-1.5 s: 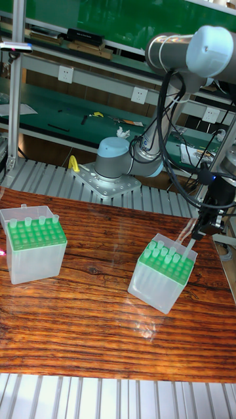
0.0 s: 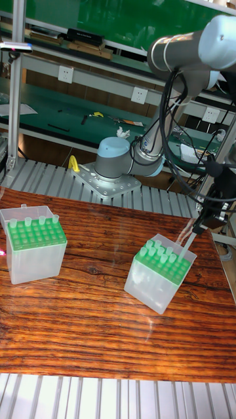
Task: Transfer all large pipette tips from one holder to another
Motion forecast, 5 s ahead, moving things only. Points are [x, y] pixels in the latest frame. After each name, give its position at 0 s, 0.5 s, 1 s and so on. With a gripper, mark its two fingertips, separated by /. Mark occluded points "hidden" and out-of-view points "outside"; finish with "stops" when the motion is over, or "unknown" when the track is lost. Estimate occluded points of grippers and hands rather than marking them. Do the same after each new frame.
large translucent pipette tip: [185, 251] [183, 249] [181, 246] [180, 243] [190, 238] [199, 234] [200, 227] [188, 218] [175, 209] [151, 203] [118, 200]
black two-finger gripper: [194, 230]/[197, 234] [193, 227]/[195, 231] [191, 225]/[194, 229] [190, 222]/[192, 227] [199, 217]/[202, 221] [208, 211]/[211, 215] [209, 204]/[212, 207] [195, 194]/[199, 196] [182, 185]/[187, 185] [157, 179]/[162, 179] [123, 175]/[130, 175]

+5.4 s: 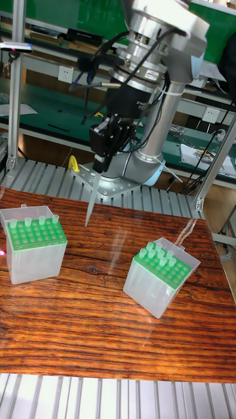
large translucent pipette tip: [93, 198] [90, 194] [87, 191] [61, 187] [57, 189] [48, 192] [35, 194] [28, 197] [20, 201] [22, 203] [23, 204]
black two-finger gripper: [97, 172]/[104, 171] [95, 168]/[101, 168] [93, 165]/[99, 164] [65, 164]/[71, 163] [58, 166]/[65, 164] [48, 167]/[55, 166] [35, 169]/[42, 167] [27, 172]/[35, 171] [19, 177]/[28, 176] [21, 178]/[29, 176] [22, 179]/[30, 177]

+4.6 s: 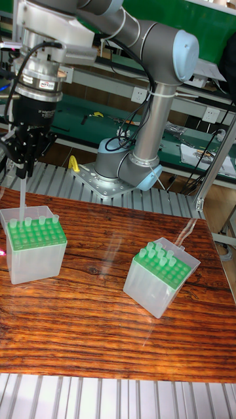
large translucent pipette tip: [22, 203] [23, 204] [23, 205] [24, 206] [24, 219] [23, 232] [23, 242] stops
black two-finger gripper: [21, 178]/[29, 176] [22, 179]/[30, 177] [22, 180]/[30, 179] [23, 182]/[31, 180] [22, 184]/[32, 182] [21, 187]/[32, 184] [24, 191]/[37, 187] [43, 198]/[57, 196] [62, 205]/[77, 204] [86, 212]/[100, 210] [110, 219]/[124, 217]

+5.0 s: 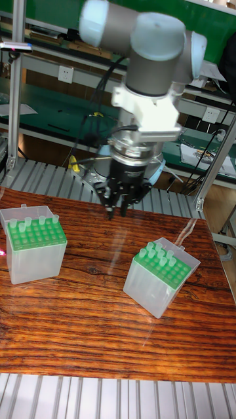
black two-finger gripper: [110, 219]/[124, 217] [117, 219]/[128, 217] [123, 219]/[133, 218] [126, 219]/[135, 218] [125, 218]/[134, 218] [126, 219]/[135, 218] [125, 218]/[134, 218] [127, 219]/[136, 219] [134, 221]/[143, 220] [141, 222]/[150, 221] [152, 226]/[161, 226]

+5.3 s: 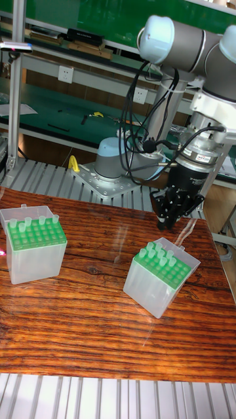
black two-finger gripper: [161, 230]/[170, 229] [164, 232]/[173, 232] [165, 233]/[174, 232] [169, 236]/[178, 235] [176, 241]/[186, 240] [181, 245]/[192, 244] [184, 245]/[194, 245] [188, 250]/[198, 250] [190, 257]/[201, 256] [193, 264]/[203, 262] [189, 264]/[200, 262]

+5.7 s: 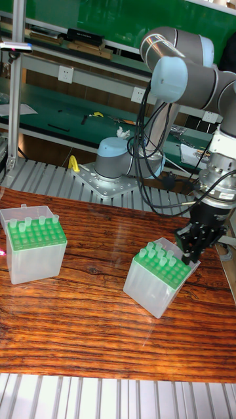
black two-finger gripper: [185, 264]/[195, 263] [180, 266]/[190, 264] [174, 269]/[186, 265] [172, 269]/[183, 265] [171, 267]/[182, 263] [171, 267]/[182, 263] [170, 268]/[181, 264] [170, 269]/[180, 265] stops

